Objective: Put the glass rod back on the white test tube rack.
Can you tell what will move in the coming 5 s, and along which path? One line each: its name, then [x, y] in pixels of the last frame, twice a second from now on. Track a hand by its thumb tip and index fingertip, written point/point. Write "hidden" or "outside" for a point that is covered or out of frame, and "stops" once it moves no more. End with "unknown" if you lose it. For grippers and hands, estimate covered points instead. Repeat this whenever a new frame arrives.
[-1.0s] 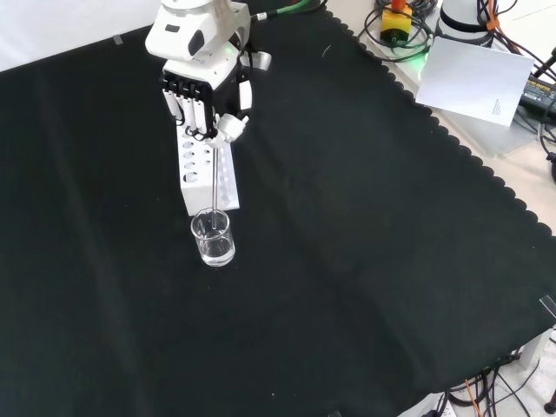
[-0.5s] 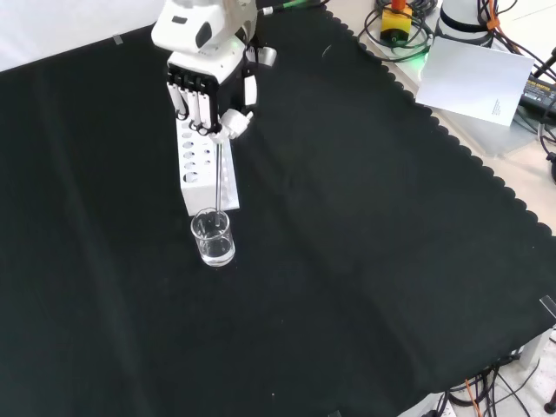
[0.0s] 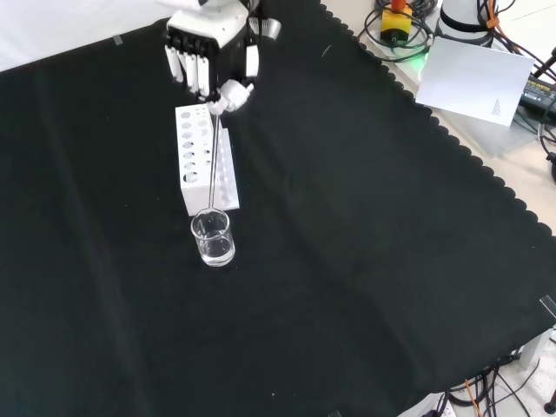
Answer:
glass rod: [214, 156] [204, 135] [193, 114] [183, 93] [188, 92] [192, 92] [196, 91] [207, 115] [208, 123] stops
white five-fingered robot hand: [223, 103]/[214, 108] [212, 83]/[202, 86] [201, 62]/[190, 64] [190, 41]/[178, 43] [195, 41]/[182, 43] [199, 41]/[187, 43] [203, 41]/[191, 43] [213, 63]/[200, 66] [213, 71]/[201, 74] stops

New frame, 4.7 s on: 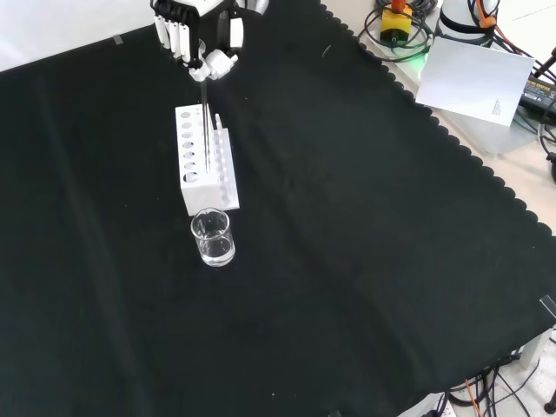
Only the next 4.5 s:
glass rod: [206, 123] [205, 126] [204, 127] [205, 131] [205, 138] [204, 144] [202, 150] stops
white five-fingered robot hand: [210, 70]/[198, 74] [209, 74]/[197, 78] [208, 76]/[196, 79] [210, 80]/[198, 84] [209, 88]/[197, 93] [206, 98]/[195, 103] [203, 108]/[192, 113] [201, 104]/[182, 114] [199, 99]/[169, 118] [198, 99]/[166, 119]

